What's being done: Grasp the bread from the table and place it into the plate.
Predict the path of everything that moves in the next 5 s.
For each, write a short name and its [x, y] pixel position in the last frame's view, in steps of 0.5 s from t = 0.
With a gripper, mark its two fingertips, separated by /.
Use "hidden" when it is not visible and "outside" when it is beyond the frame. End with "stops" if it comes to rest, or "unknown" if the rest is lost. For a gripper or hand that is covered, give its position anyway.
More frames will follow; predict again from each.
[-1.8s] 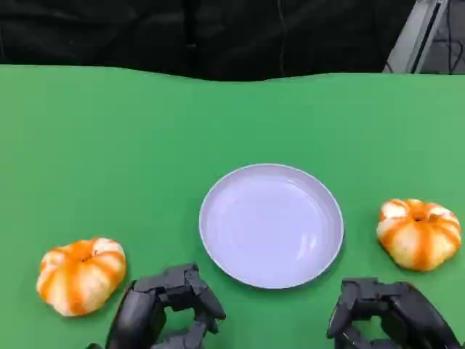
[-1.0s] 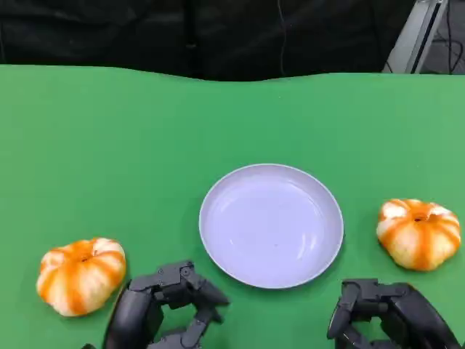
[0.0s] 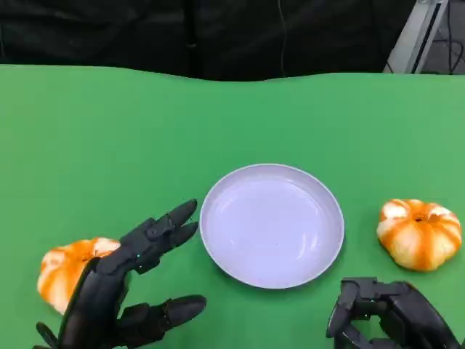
left gripper: [205, 300]/[195, 201] [161, 297]/[150, 198] [147, 296]/[142, 204] [132, 297]/[123, 209] [120, 298]/[113, 221] [109, 304]/[103, 237] [99, 305]/[93, 248] [95, 296]/[89, 244] [97, 297]/[93, 246] [100, 297]/[97, 248] [101, 297]/[100, 248]

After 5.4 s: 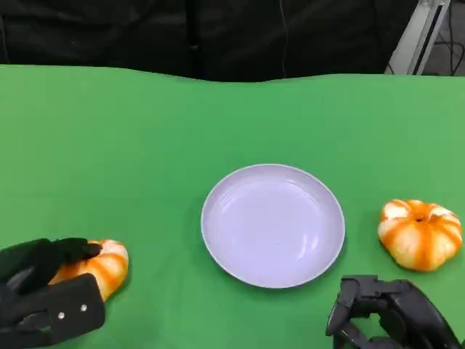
orange striped bread roll: [85, 276] [86, 276] [91, 272] [101, 260] [119, 240] [132, 229] [134, 229] [166, 219] [197, 210] [228, 200] [235, 207]
left gripper: [98, 296]/[101, 248] [97, 294]/[100, 254] [104, 294]/[100, 260] [115, 290]/[108, 255] [132, 276]/[125, 238] [145, 266]/[137, 229] [147, 265]/[139, 231] [176, 254]/[170, 222] [204, 243]/[202, 213] [232, 233]/[234, 204] [239, 238]/[241, 209]
right gripper: [341, 327]/[328, 334] [341, 326]/[327, 333] [339, 326]/[326, 334] [338, 327]/[324, 335] [337, 328]/[323, 335] [336, 329]/[323, 336] [336, 329]/[323, 336] [335, 329]/[321, 336] stops

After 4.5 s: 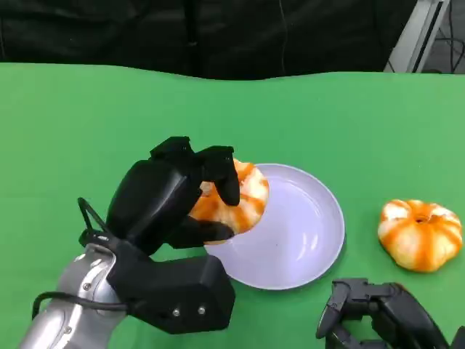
orange striped bread roll: [228, 200] [235, 207] [242, 214] [250, 215] [266, 219] [270, 222] [263, 227] stops
left gripper: [232, 233]/[234, 204] [239, 238]/[241, 209] [246, 243]/[248, 214] [253, 241]/[256, 214] [263, 237]/[281, 212] [271, 239]/[292, 191] [284, 230]/[294, 163] [276, 205]/[283, 136] [244, 196]/[248, 126] [202, 222]/[208, 150] [166, 271]/[174, 201]

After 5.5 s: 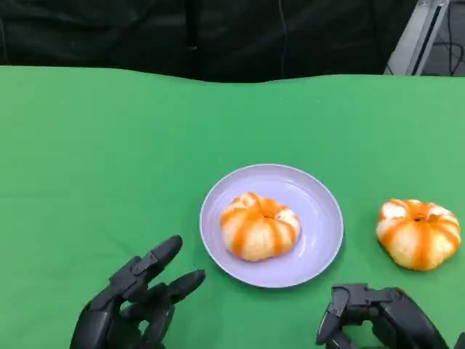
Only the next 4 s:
left gripper: [172, 305]/[180, 237] [175, 303]/[180, 236] [177, 302]/[181, 235] [179, 299]/[180, 235] [186, 295]/[184, 238] [186, 305]/[201, 276] [189, 315]/[212, 305] [196, 318]/[215, 315] [201, 320]/[217, 321]
right gripper: [333, 335]/[318, 343] [333, 335]/[318, 343] [332, 335]/[318, 343] [332, 334]/[318, 342] [333, 334]/[318, 342] [334, 335]/[319, 343] [336, 337]/[322, 345] [340, 339]/[325, 347] [342, 340]/[327, 348]

